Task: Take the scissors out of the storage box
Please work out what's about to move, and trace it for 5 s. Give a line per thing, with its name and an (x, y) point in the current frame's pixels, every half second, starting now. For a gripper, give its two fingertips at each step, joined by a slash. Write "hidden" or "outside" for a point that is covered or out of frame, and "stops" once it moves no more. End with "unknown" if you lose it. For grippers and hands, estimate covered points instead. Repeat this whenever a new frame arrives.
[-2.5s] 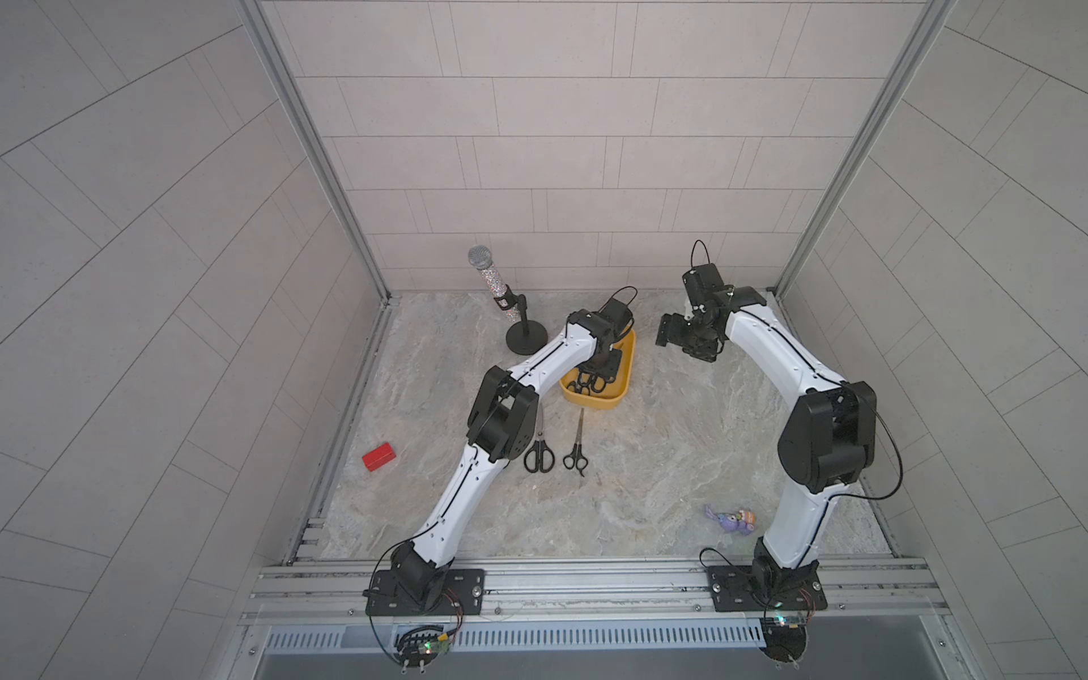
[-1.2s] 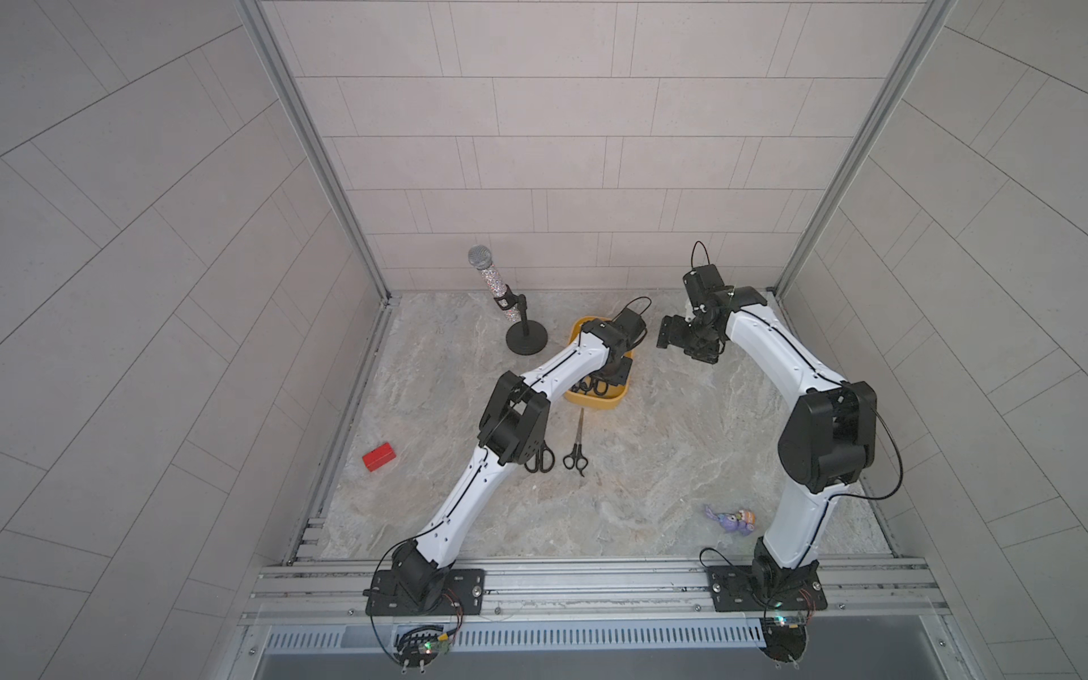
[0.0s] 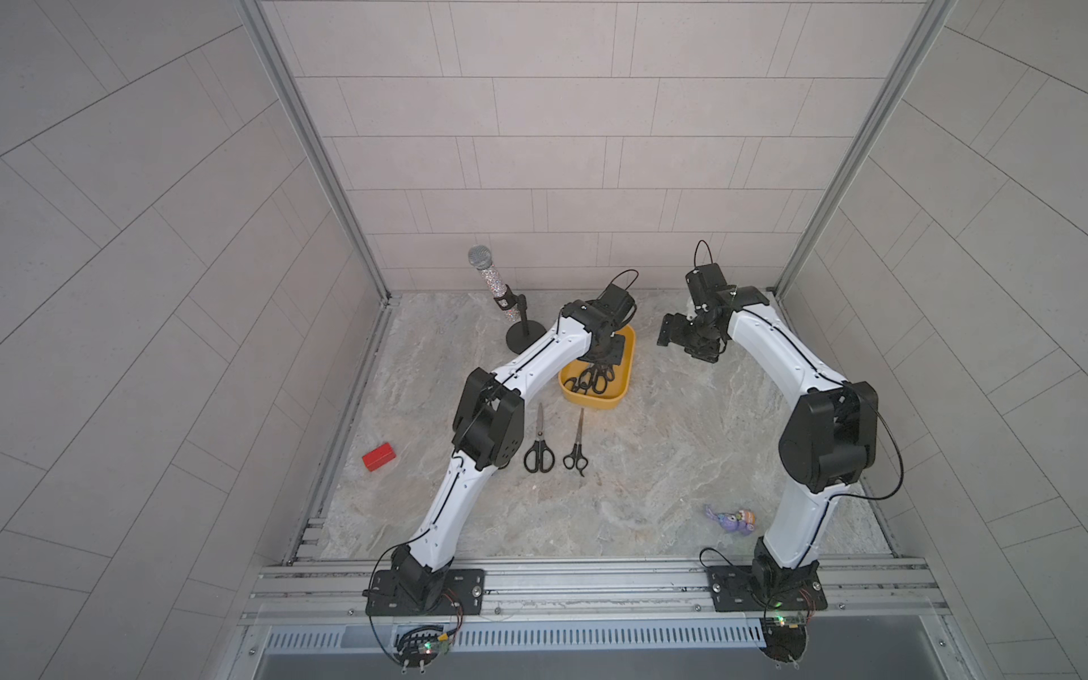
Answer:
right gripper: (658, 343)/(665, 347) (646, 338)/(653, 343) (638, 339)/(645, 343) stops

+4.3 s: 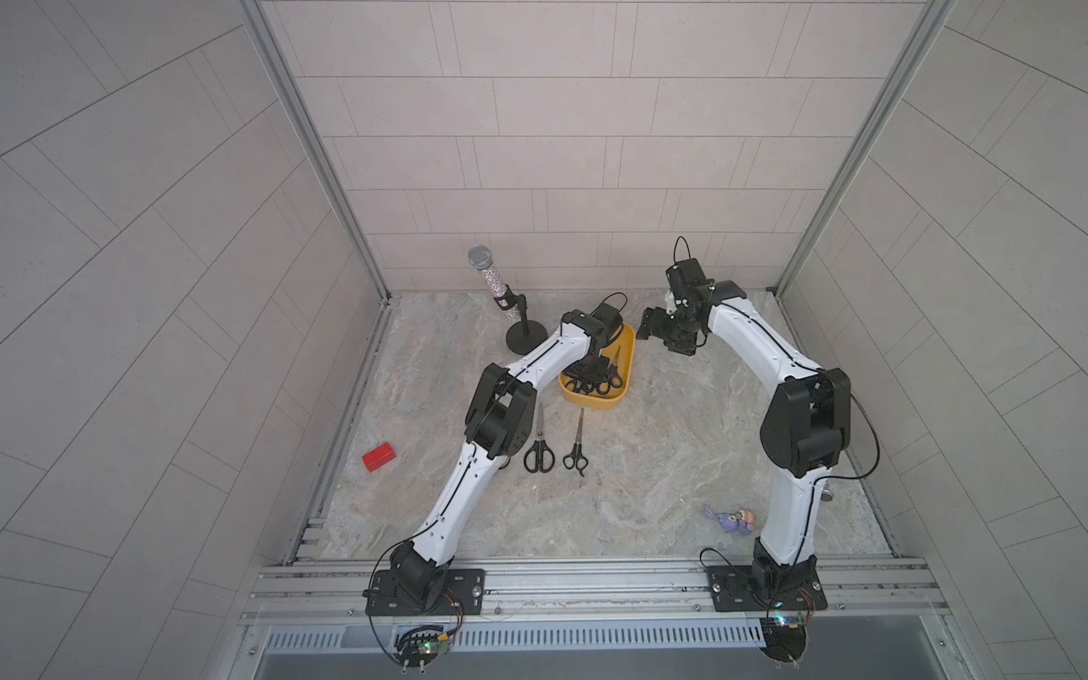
yellow storage box: (598, 364) (598, 364) (598, 364) (595, 364) (595, 362) (595, 359) (610, 341) stops
large all-black scissors: (595, 365) (594, 363) (588, 345) (583, 343) (580, 340) (580, 340) (583, 349) (596, 368) (610, 404) (620, 433) (618, 438)
small black-handled scissors: (614, 365) (614, 365) (612, 364) (612, 364) (612, 364) (610, 360) (622, 344) stops
black-handled silver scissors: (581, 377) (581, 377) (581, 377) (581, 377) (581, 377) (581, 374) (592, 357) hidden hidden (600, 348) (600, 348)
left gripper: (587, 376)/(597, 377) (588, 372)/(595, 373) (585, 355)/(592, 357) (578, 354)/(585, 355) (573, 350)/(580, 352) (573, 350)/(580, 352) (576, 360)/(583, 361) (589, 380)/(596, 382) (603, 416)/(610, 418) (614, 447)/(620, 449) (611, 452)/(618, 453)
right gripper: (637, 337)/(644, 340) (639, 337)/(646, 340) (636, 338)/(643, 342) (627, 354)/(636, 357) (622, 352)/(631, 355) (622, 345)/(627, 347) (635, 329)/(640, 331) (642, 326)/(649, 329) (657, 329)/(665, 333) (670, 340)/(677, 345) (670, 340)/(677, 345)

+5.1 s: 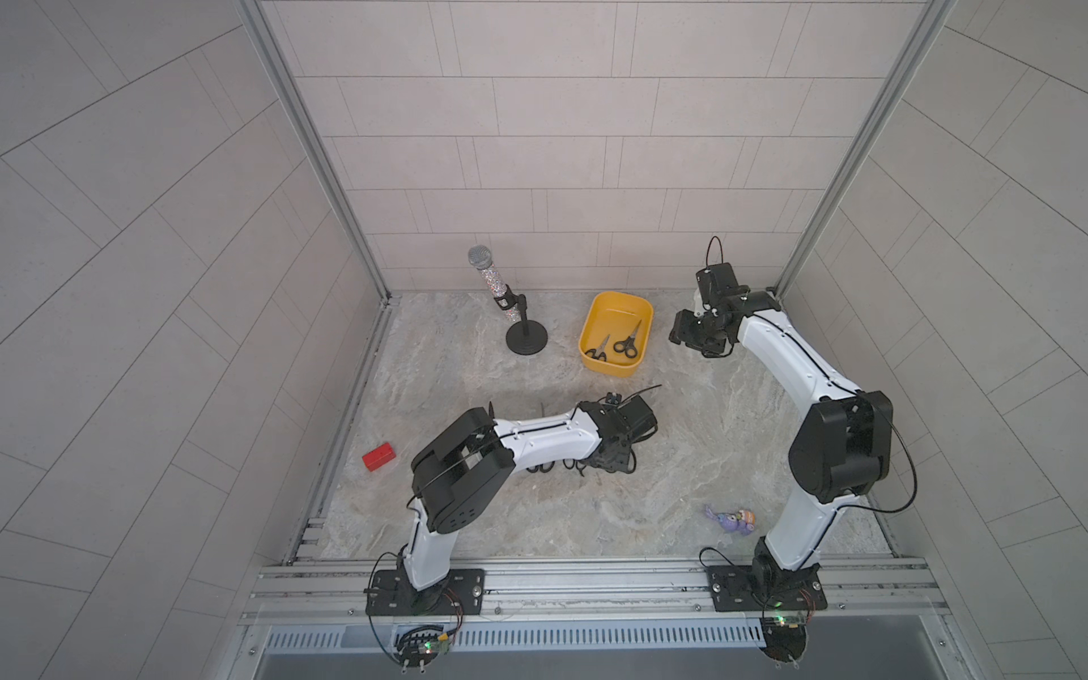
left gripper: (610, 452)/(617, 454) (605, 452)/(612, 454) (600, 451)/(615, 454) (600, 433)/(615, 436) (584, 367)/(600, 369) (589, 356)/(605, 357) (591, 354)/(607, 357) (595, 356)/(611, 359) stops
right gripper: (670, 340)/(677, 345) (666, 337)/(673, 342) (666, 332)/(673, 337) (665, 331)/(672, 337) (643, 336)/(651, 341) (639, 345)/(648, 348) (638, 348)/(645, 352) (636, 348)/(643, 352) (634, 347)/(641, 352) (629, 347)/(635, 352) (622, 348)/(629, 354)

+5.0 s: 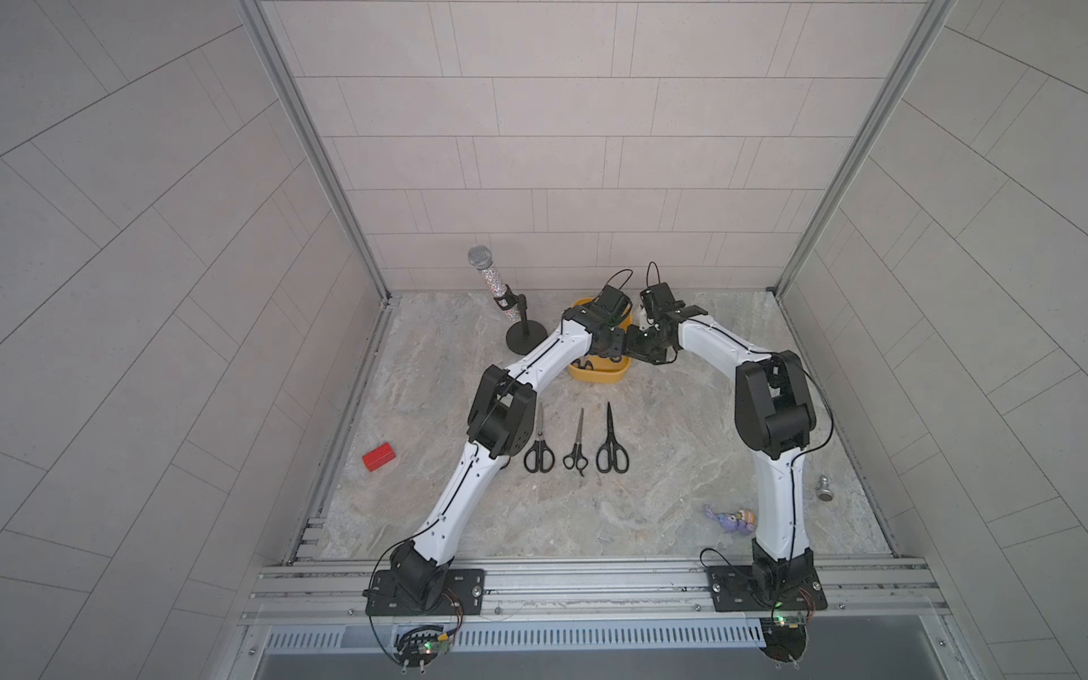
right gripper: (622, 348)/(629, 354) (631, 338)/(637, 344) (647, 328)/(653, 335) (643, 329)/(650, 335) (639, 330)/(646, 335) stops

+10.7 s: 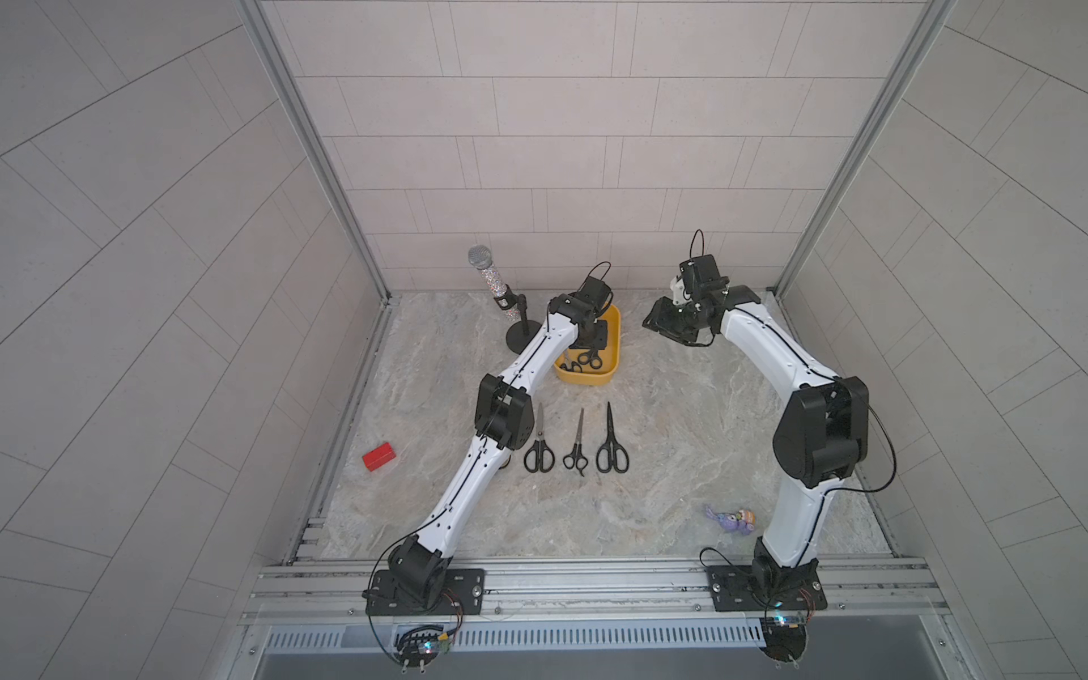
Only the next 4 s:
small black-handled scissors: (593, 350) (592, 351) (587, 355) (584, 358) (583, 354) (586, 342) (608, 339) (637, 386) (648, 418)
left gripper: (585, 345)/(600, 347) (587, 349)/(602, 351) (583, 355)/(597, 358) (583, 358)/(592, 360) (582, 354)/(589, 356) (583, 342)/(589, 343) (606, 339)/(613, 341) (635, 386)/(642, 387) (645, 418)/(652, 419)
right gripper: (641, 323)/(648, 328) (638, 326)/(645, 331) (637, 326)/(644, 331) (636, 325)/(643, 330) (636, 324)/(643, 329) (638, 320)/(645, 326) (664, 317)/(671, 324) (698, 318)/(705, 323) (707, 324)/(713, 329)

